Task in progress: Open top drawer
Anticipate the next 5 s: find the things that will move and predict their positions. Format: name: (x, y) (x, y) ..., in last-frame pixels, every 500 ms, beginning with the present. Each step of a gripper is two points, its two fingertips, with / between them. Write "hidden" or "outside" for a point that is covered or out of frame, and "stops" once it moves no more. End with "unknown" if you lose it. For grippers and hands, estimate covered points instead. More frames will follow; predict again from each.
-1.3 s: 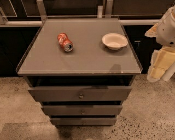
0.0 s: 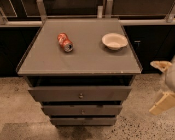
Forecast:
gray wooden drawer with knob: (80, 85) (80, 85) (80, 85) (80, 85) (80, 85) (80, 85) (80, 85) (80, 86) (80, 86) (80, 88) (80, 89)
white robot gripper with yellow fingers: (151, 63)/(150, 113) (137, 81)/(132, 125) (131, 83)/(124, 124) (126, 83)/(117, 120) (119, 80)/(110, 112) (114, 80)/(106, 108) (110, 78)/(103, 105) (110, 79)/(104, 106) (110, 80)/(104, 107) (114, 85)/(106, 114) (115, 87)/(108, 117)

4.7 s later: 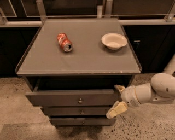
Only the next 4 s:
gray wooden drawer with knob: (80, 88) (80, 90) (79, 93) (79, 93) (79, 93) (79, 94) (79, 95) (79, 98) (79, 101)
white robot gripper with yellow fingers: (115, 86)/(107, 117) (115, 89)/(108, 118) (116, 93)/(110, 122) (115, 93)/(110, 123) (115, 92)/(109, 124) (114, 95)/(110, 127) (114, 97)/(110, 129) (117, 103)/(116, 137) (117, 107)/(118, 139)

